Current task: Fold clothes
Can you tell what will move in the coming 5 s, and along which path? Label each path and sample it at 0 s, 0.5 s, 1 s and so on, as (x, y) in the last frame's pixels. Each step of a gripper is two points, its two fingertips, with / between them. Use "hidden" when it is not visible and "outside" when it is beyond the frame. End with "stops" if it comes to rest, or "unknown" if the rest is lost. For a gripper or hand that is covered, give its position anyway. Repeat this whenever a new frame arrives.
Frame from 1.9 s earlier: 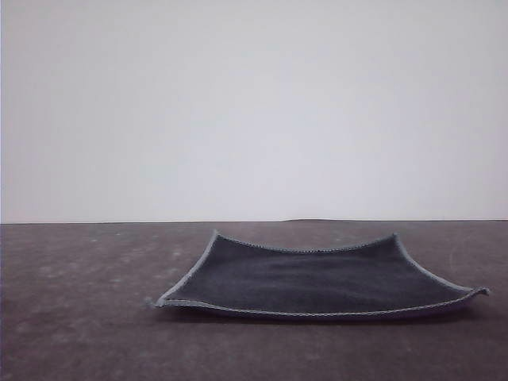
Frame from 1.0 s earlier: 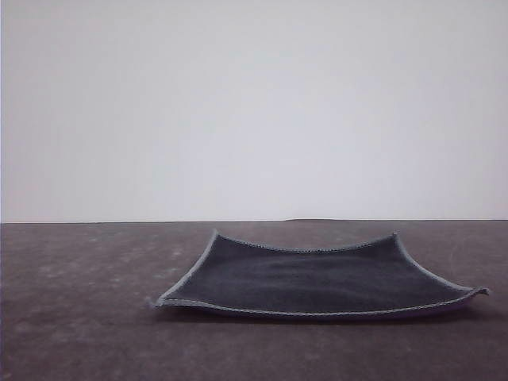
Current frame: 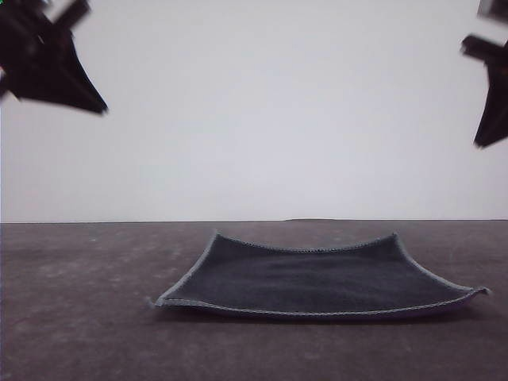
purple and grey cloth: (314, 280) (314, 280) (314, 280) (314, 280) (314, 280) (314, 279) (314, 275) (314, 270) (312, 264) (312, 262) (316, 266)
robot's left gripper: (107, 113)/(107, 113) (130, 165)/(137, 160) (145, 177)/(165, 159) (189, 217)/(208, 201) (213, 244)/(232, 228) (225, 249)/(237, 239) (235, 244)/(235, 243) (225, 231)/(225, 230) (210, 223)/(210, 222) (200, 224)/(201, 222) (187, 221)/(189, 218)
robot's right gripper: (473, 145)/(474, 145) (458, 168)/(469, 172) (439, 161)/(467, 173) (402, 211)/(426, 228) (379, 234)/(401, 251) (379, 235)/(389, 243) (382, 238)/(383, 238) (392, 223)/(392, 224) (407, 211)/(408, 212) (423, 215)/(423, 215) (437, 212)/(438, 212)

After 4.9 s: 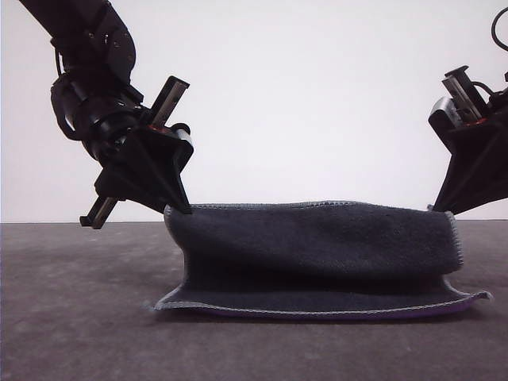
purple and grey cloth: (314, 262) (322, 282) (319, 291) (319, 291) (319, 291) (319, 291) (319, 291) (319, 291) (315, 289) (293, 286) (265, 279)
robot's left gripper: (187, 220)/(188, 218) (180, 235)/(200, 205) (173, 229)/(193, 197) (136, 123)/(154, 110) (69, 82)/(90, 69) (24, 113)/(48, 99) (37, 108)/(60, 95) (38, 108)/(61, 95) stops
robot's right gripper: (435, 212)/(435, 213) (429, 199)/(452, 229) (429, 195)/(466, 238) (470, 78)/(505, 101) outside (466, 173)/outside (428, 228)/(467, 271) (432, 250)/(476, 292) (437, 278)/(438, 279) (369, 239)/(369, 239) (253, 222)/(253, 222)

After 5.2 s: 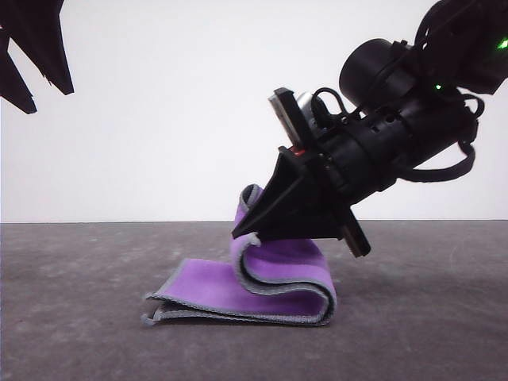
purple and grey cloth: (258, 277) (246, 270) (242, 283) stops
robot's left gripper: (41, 107)/(64, 94) (44, 106)/(67, 93) (44, 106)/(67, 93) (44, 106)/(67, 93) (54, 102)/(76, 90) (73, 91)/(93, 81) (81, 87)/(81, 87) (82, 87)/(82, 87) (44, 54)/(44, 54) outside outside
robot's right gripper: (232, 235)/(232, 235) (204, 221)/(204, 222) (186, 198)/(211, 241) (186, 167)/(206, 215) (291, 145)/(313, 177) (415, 191)/(442, 198) (429, 194)/(430, 194) stops

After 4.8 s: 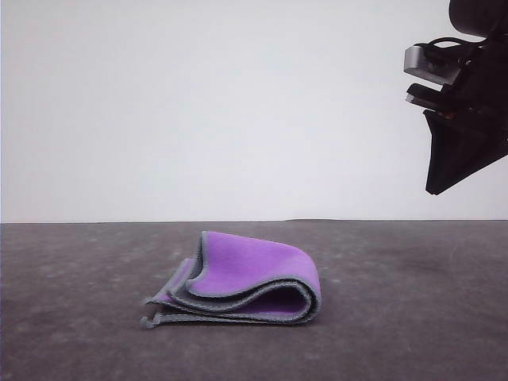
robot's right gripper: (426, 192)/(427, 192) (426, 192)/(427, 192) (426, 191)/(427, 192) (419, 178)/(420, 178) (496, 59)/(497, 59) outside outside outside stops

